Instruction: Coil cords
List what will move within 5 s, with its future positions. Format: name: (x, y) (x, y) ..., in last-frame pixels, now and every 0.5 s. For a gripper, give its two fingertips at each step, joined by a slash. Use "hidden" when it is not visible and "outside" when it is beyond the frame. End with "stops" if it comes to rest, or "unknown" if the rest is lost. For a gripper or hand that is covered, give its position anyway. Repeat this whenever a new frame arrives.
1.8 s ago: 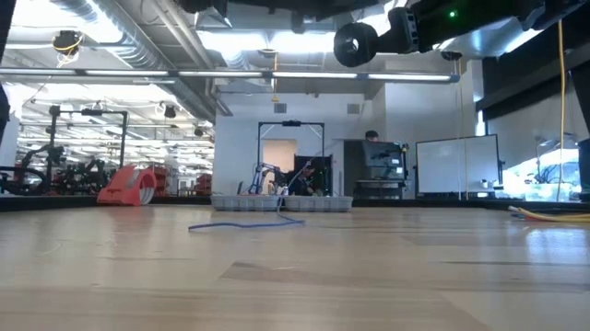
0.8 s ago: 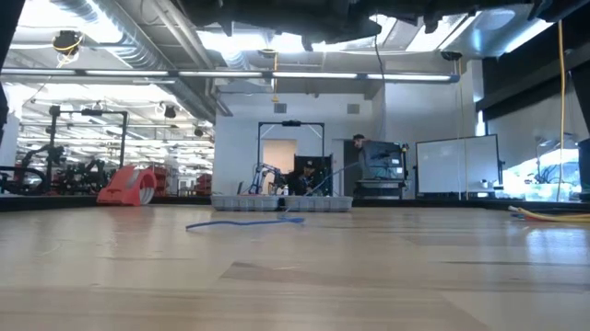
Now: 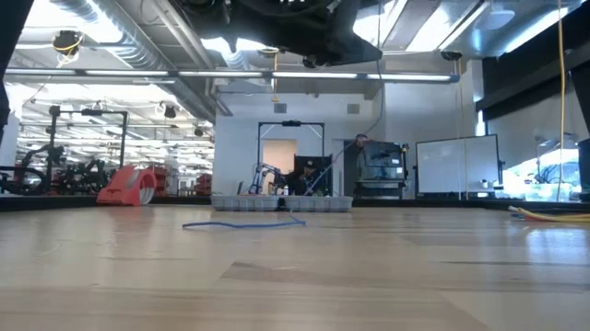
black cable spool: hidden hidden hidden (336, 57) (338, 39) (340, 20) (340, 6) (336, 10) stops
blue cord: (332, 161) (315, 156) (298, 152) (281, 147) (305, 144) (329, 141) (348, 137) (343, 134) (340, 133) stops
robot's left gripper: (378, 78)/(378, 78) (320, 76)/(320, 76) (300, 21)/(300, 21) (335, 16)/(335, 16) (361, 52)/(361, 52) (359, 88)/(359, 88) (352, 70)/(354, 69) (305, 92)/(306, 91) (337, 34)/(340, 28) (351, 35)/(354, 30) (352, 35)/(353, 33)
robot's right gripper: outside (371, 3)/(371, 3) (360, 43)/(360, 43) (349, 65)/(349, 65) (341, 57)/(342, 57) (347, 7)/(347, 7) (347, 15)/(347, 15) (347, 22)/(347, 22) stops

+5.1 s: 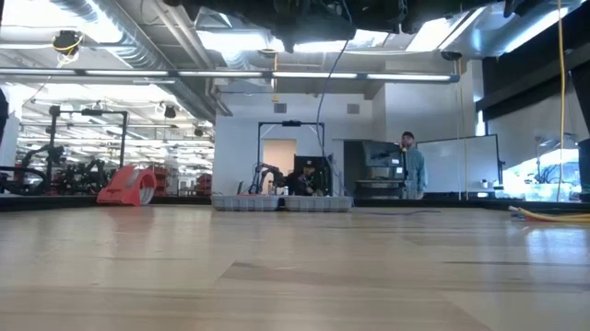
black cable spool: (336, 13) (339, 4) hidden hidden hidden hidden hidden (344, 3) (344, 5) (345, 9) (346, 12)
blue cord: (336, 133) (338, 131) (339, 130) (339, 129) (341, 128) (347, 127) (347, 123) (300, 97) (309, 81) (333, 67) (357, 53)
robot's left gripper: (353, 34)/(353, 34) (367, 60)/(367, 60) (348, 84)/(348, 84) (365, 35)/(365, 35) (353, 89)/(353, 89) (346, 103)/(346, 103) (338, 107)/(338, 107) (290, 31)/(290, 31) (287, 21)/(287, 21) outside (367, 31)/(367, 31)
robot's right gripper: (347, 25)/(347, 25) (341, 9)/(342, 9) outside outside outside outside outside outside (354, 39)/(354, 38) (347, 51)/(348, 51) (343, 34)/(343, 34)

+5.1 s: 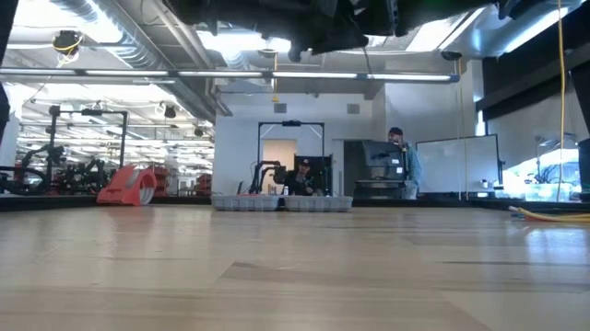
black cable spool: (346, 13) hidden hidden hidden (336, 25) (324, 35) (315, 16) (314, 2) hidden hidden hidden
blue cord: (361, 51) (356, 52) (351, 54) (315, 60) (304, 54) (332, 47) (342, 53) (346, 50) (347, 50) (348, 33) (313, 41)
robot's left gripper: (365, 42)/(365, 41) (357, 55)/(357, 55) (354, 66)/(354, 66) (305, 73)/(305, 73) (287, 19)/(287, 19) (330, 24)/(330, 23) (350, 33)/(351, 33) outside (342, 26)/(342, 26) (342, 34)/(342, 34) (296, 45)/(296, 45)
robot's right gripper: (340, 27)/(340, 27) outside outside outside (350, 34)/(351, 34) (332, 47)/(332, 46) (324, 15)/(324, 15) (322, 2)/(322, 3) outside outside outside

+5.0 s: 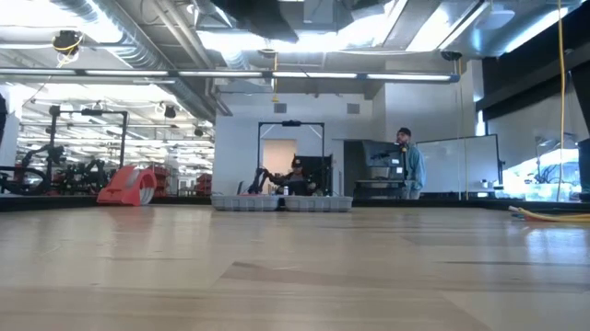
black cable spool: hidden (328, 13) (324, 12) hidden hidden hidden hidden hidden hidden (336, 9) (323, 32)
blue cord: (313, 41) (330, 23) (330, 30) (343, 34) (364, 38) (371, 56) (374, 54) (377, 53) (350, 44) (330, 27) (321, 39)
robot's left gripper: (296, 45)/(296, 45) outside (279, 17)/(279, 17) (316, 54)/(320, 50) (368, 61)/(372, 54) (361, 67)/(363, 61) (363, 55)/(368, 48) (367, 41)/(372, 32) (353, 63)/(353, 63) (292, 72)/(292, 72) (294, 15)/(294, 15)
robot's right gripper: outside (337, 33)/(337, 33) (331, 46)/(331, 45) (331, 6)/(331, 6) (329, 3)/(330, 3) (330, 6)/(330, 6) (331, 7)/(331, 7) (331, 7)/(331, 7) outside (343, 13)/(343, 13) (335, 59)/(336, 59)

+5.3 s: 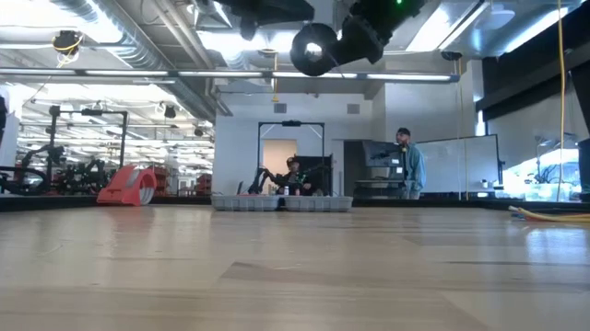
black cable spool: (314, 50) (314, 54) (321, 119) (327, 192) (327, 195) (327, 199) stops
blue cord: (317, 51) (320, 55) (324, 125) (326, 196) (326, 199) (326, 201) stops
robot's left gripper: (312, 11)/(313, 11) (330, 31)/(330, 31) (331, 103)/(331, 103) (329, 186)/(329, 186) (328, 187)/(328, 187) (326, 184)/(329, 185) (311, 132)/(314, 132) (327, 154)/(331, 156) (320, 185)/(324, 188) (324, 175)/(321, 185) (327, 181)/(326, 192)
robot's right gripper: (324, 68)/(324, 68) (319, 66)/(319, 66) (328, 128)/(328, 128) (338, 200)/(338, 200) (340, 211)/(339, 201) (349, 197)/(346, 185) (364, 184)/(359, 172) (381, 166)/(378, 161) (377, 172)/(377, 166) (378, 185)/(377, 177) (378, 184)/(377, 177)

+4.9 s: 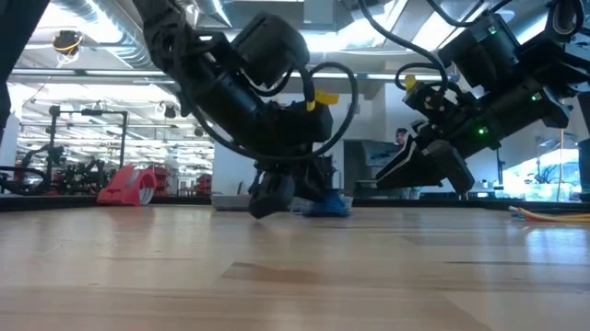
black cable spool: (326, 203) (326, 198) (336, 73) (332, 34) (330, 35) (329, 37) (321, 35) (309, 30) (296, 25) (239, 124) (193, 203)
blue cord: (326, 205) (326, 200) (337, 75) (342, 40) (346, 47) (344, 47) (338, 46) (328, 42) (318, 39) (295, 133) (277, 208)
robot's left gripper: (325, 185)/(323, 197) (322, 187)/(322, 188) (325, 37)/(325, 37) (319, 22)/(319, 22) (318, 22)/(318, 22) (316, 28)/(316, 28) (317, 26)/(317, 26) (316, 28)/(316, 28) (310, 4)/(310, 3) outside (256, 89)/(256, 91)
robot's right gripper: (378, 184)/(377, 177) (378, 184)/(377, 177) (376, 109)/(378, 107) (371, 21)/(368, 25) (366, 42)/(363, 45) (370, 39)/(369, 44) (361, 40)/(359, 48) (354, 18)/(354, 19) (358, 79)/(357, 79) (381, 85)/(381, 84) (383, 91)/(383, 87)

